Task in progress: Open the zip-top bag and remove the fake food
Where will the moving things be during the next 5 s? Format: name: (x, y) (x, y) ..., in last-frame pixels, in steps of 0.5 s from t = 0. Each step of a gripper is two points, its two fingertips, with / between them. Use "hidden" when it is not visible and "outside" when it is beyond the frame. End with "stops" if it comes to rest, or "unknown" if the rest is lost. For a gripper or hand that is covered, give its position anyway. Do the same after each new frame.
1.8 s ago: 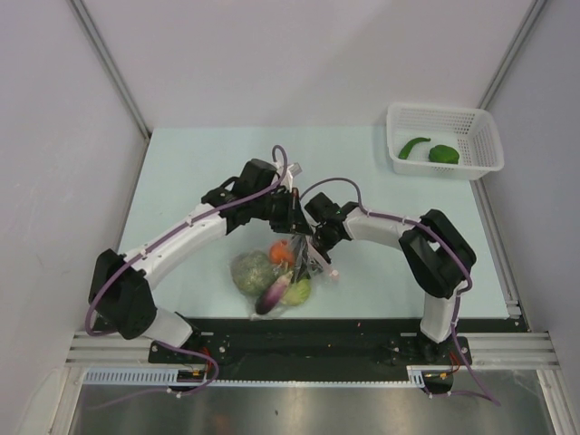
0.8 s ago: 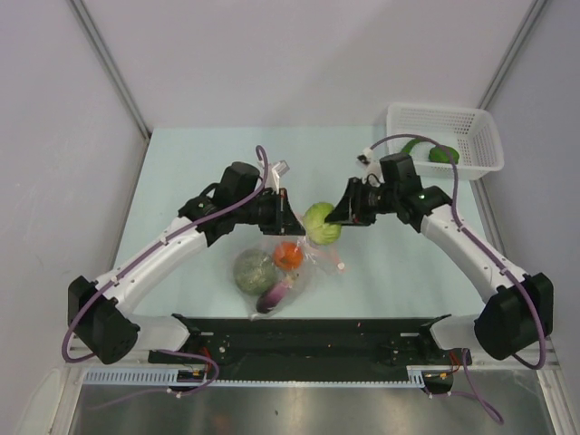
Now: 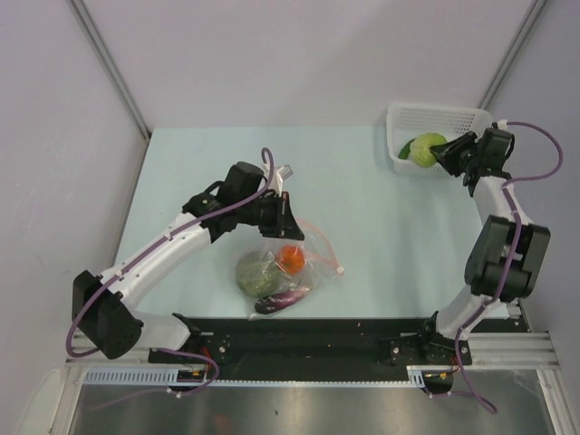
clear zip-top bag: (285, 267) (285, 267) (285, 266) (284, 266) (283, 266) (283, 267) (271, 273) (262, 280) (261, 280) (268, 277) (270, 275)
light green cabbage: (428, 150) (433, 125) (425, 143) hidden hidden (447, 151) stops
small orange pumpkin: (290, 259) (290, 259) (289, 258) (288, 257) (286, 256) (285, 257) (277, 259) (268, 264) (266, 262) (284, 249) (329, 222)
green netted melon with stem: (257, 275) (257, 275) (256, 275) (255, 275) (254, 275) (254, 275) (248, 281) (240, 287) (239, 287) (245, 281) (254, 274)
green bell pepper: hidden (445, 155) (452, 157) hidden hidden (471, 160) stops
robot's left gripper: (303, 237)/(303, 237) (307, 235)/(307, 235) (308, 231)/(308, 231) (307, 230)/(307, 230) (307, 227)/(307, 227) (309, 229)/(309, 229) (320, 238)/(320, 238) (314, 244)/(314, 244) (313, 247)/(313, 247) (309, 242)/(309, 242) (302, 238)/(302, 238)
robot's right gripper: (432, 150)/(436, 155) (436, 117)/(445, 129) (429, 132)/(443, 149) (379, 160)/(395, 173) (311, 231)/(324, 235) (288, 250)/(299, 255) (273, 252)/(294, 261) (261, 258)/(282, 267) (262, 260)/(275, 265) (281, 243)/(296, 248) (323, 218)/(338, 224)

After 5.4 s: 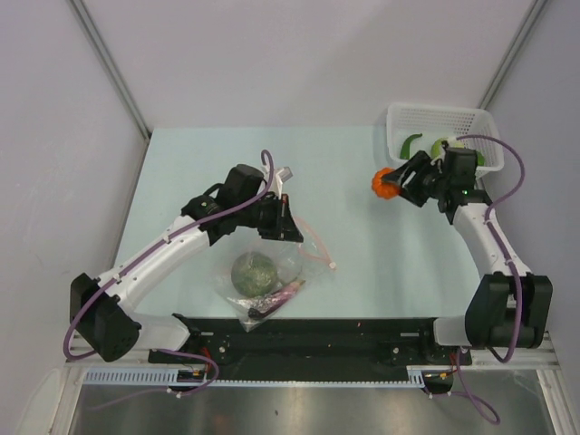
clear zip-top bag: (271, 275) (273, 275) (274, 275) (274, 275) (280, 269) (282, 267) (282, 267) (283, 268) (285, 273) stops
small orange pumpkin: (386, 183) (429, 149) (431, 143) (417, 139) (416, 135) stops
green netted melon with stem: (254, 274) (255, 271) (256, 271) (256, 272) (260, 270) (262, 270) (265, 268) (267, 266) stops
robot's left gripper: (302, 239)/(302, 239) (305, 242)/(305, 242) (307, 238)/(307, 238) (308, 238)/(308, 238) (312, 226)/(312, 226) (313, 224)/(313, 224) (314, 223)/(314, 223) (316, 226)/(316, 226) (313, 237)/(313, 237) (312, 241)/(312, 241) (312, 241)/(312, 241)
robot's right gripper: (384, 179)/(396, 191) (429, 147)/(438, 161) (433, 128)/(446, 144) (424, 145)/(442, 160) (363, 188)/(381, 196) (327, 225)/(336, 227) (306, 258)/(314, 258) (304, 268)/(312, 268) (307, 278)/(318, 277) (307, 284)/(314, 284) (305, 289)/(311, 289)

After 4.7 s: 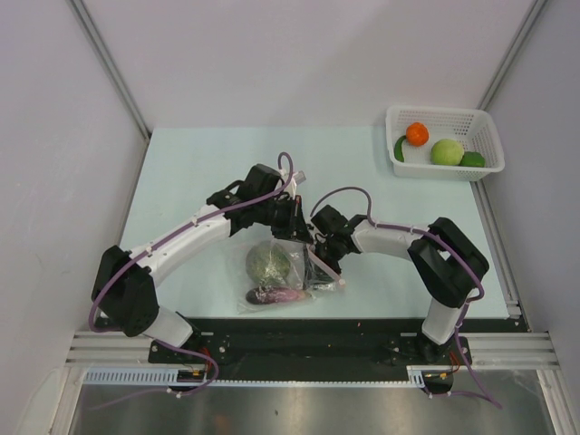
clear zip-top bag: (285, 275) (285, 275) (286, 275) (300, 265) (313, 235) (299, 238) (317, 220) (321, 203) (307, 195) (315, 211) (324, 227)
green netted melon with stem: (268, 264) (267, 264) (266, 263) (301, 257) (318, 227) (306, 230) (313, 213) (316, 198) (303, 191) (304, 167) (305, 142)
purple eggplant: (276, 295) (276, 296) (280, 299) (292, 288) (304, 259) (291, 268) (327, 241) (345, 227) hidden hidden (342, 252)
robot's left gripper: (312, 241)/(312, 241) (312, 241)/(312, 241) (311, 243)/(311, 243) (308, 235)/(308, 235) (306, 218)/(306, 218) (297, 206)/(297, 206) (295, 225)/(295, 225) (305, 220)/(305, 220) (293, 224)/(293, 224) (294, 219)/(294, 219) (294, 219)/(294, 219)
robot's right gripper: (304, 287)/(313, 288) (305, 288)/(307, 288) (311, 262)/(311, 262) (328, 229)/(328, 229) (323, 200)/(323, 200) (319, 210)/(319, 210) (326, 178)/(326, 178) (304, 174)/(304, 174) (304, 163)/(304, 163) (316, 167)/(316, 167) (329, 117)/(329, 117)

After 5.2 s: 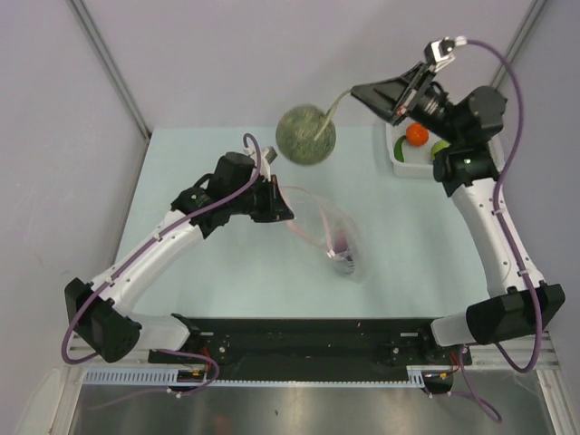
clear zip-top bag: (326, 232) (325, 228) (324, 226) (324, 223) (322, 222) (319, 220) (319, 222) (321, 224) (325, 225) (326, 224) (322, 229)
green netted melon with stem: (305, 134) (344, 122) (381, 136) (417, 150) hidden hidden (420, 151) stops
purple eggplant: (342, 252) (333, 249) (328, 248) (323, 247) (320, 246) (316, 245) (315, 247) (316, 248) (318, 248) (316, 248) (313, 252)
robot's left gripper: (292, 215)/(292, 215) (290, 200)/(290, 200) (290, 205)/(290, 205) (294, 203)/(294, 203) (294, 199)/(294, 199) (291, 201)/(291, 201) (291, 202)/(291, 202) (295, 206)/(295, 206) (301, 202)/(301, 202) (306, 201)/(306, 201) (311, 199)/(311, 199)
robot's right gripper: (352, 89)/(352, 89) (409, 80)/(409, 80) (438, 93)/(438, 93) (435, 124)/(437, 128) (437, 133)/(450, 148) (339, 160)/(356, 161) (296, 208)/(300, 207) (299, 207)/(302, 206) (302, 206)/(303, 206) (311, 207)/(314, 207) (311, 240)/(316, 238)

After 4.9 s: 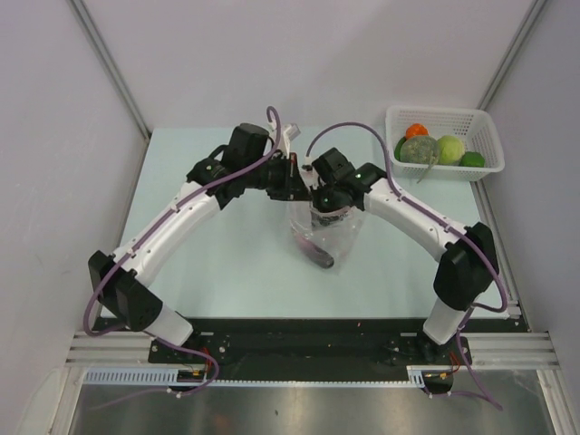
clear zip-top bag: (324, 225) (316, 239) (312, 243) (316, 238) (323, 221) (327, 213) (329, 212) (322, 218) (320, 219) (321, 216) (316, 224)
purple eggplant: (314, 251) (311, 255) (310, 256) (312, 248) (314, 236) (309, 231) (311, 230) (306, 238) (309, 236) (317, 233) (312, 241)
robot's left gripper: (312, 197)/(312, 197) (303, 219)/(303, 219) (296, 231)/(296, 231) (290, 228)/(290, 228) (261, 202)/(287, 203) (274, 227)/(290, 215) (274, 226)/(287, 211) (277, 223)/(289, 207) (280, 218)/(280, 218) (272, 227)/(272, 227) (264, 224)/(264, 224)
robot's right gripper: (313, 228)/(318, 227) (305, 257)/(314, 253) (298, 265)/(313, 257) (302, 258)/(313, 253) (306, 237)/(316, 235) (300, 233)/(309, 233) (304, 232)/(313, 231) (297, 240)/(305, 239) (302, 241)/(311, 240) (311, 237)/(320, 235) (307, 250)/(312, 246)

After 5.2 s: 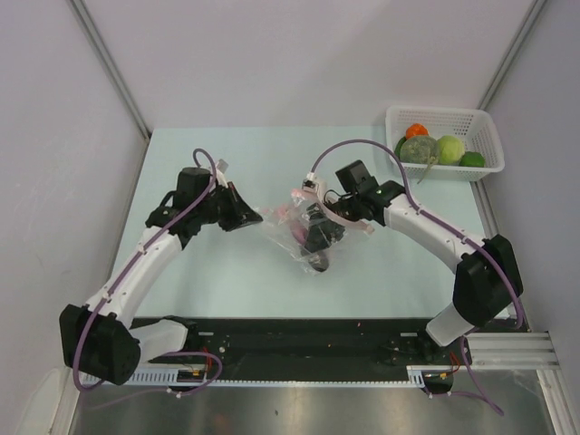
clear zip-top bag: (314, 228) (313, 228) (324, 212) (328, 200) (325, 195) (316, 208) (292, 214) (278, 210) (276, 206) stops
purple eggplant: (308, 246) (309, 245) (312, 226) (312, 211) (312, 205) (330, 220) (336, 238) (342, 256) (374, 224) (411, 172) (445, 130)
robot's left gripper: (259, 217)/(259, 217) (252, 203)/(252, 203) (258, 223)/(272, 218) (297, 235)/(304, 233) (299, 233)/(299, 233) (255, 235)/(255, 235) (236, 227)/(236, 227) (211, 214)/(211, 214) (204, 227)/(226, 222) (207, 222)/(235, 218) (233, 230)/(260, 231)
robot's right gripper: (304, 254)/(309, 250) (298, 247)/(303, 243) (306, 229)/(313, 234) (300, 207)/(305, 214) (304, 199)/(309, 207) (325, 223)/(332, 228) (329, 238)/(338, 241) (332, 264)/(343, 265) (363, 225)/(373, 232) (420, 158)/(425, 168) (444, 121)/(446, 132)

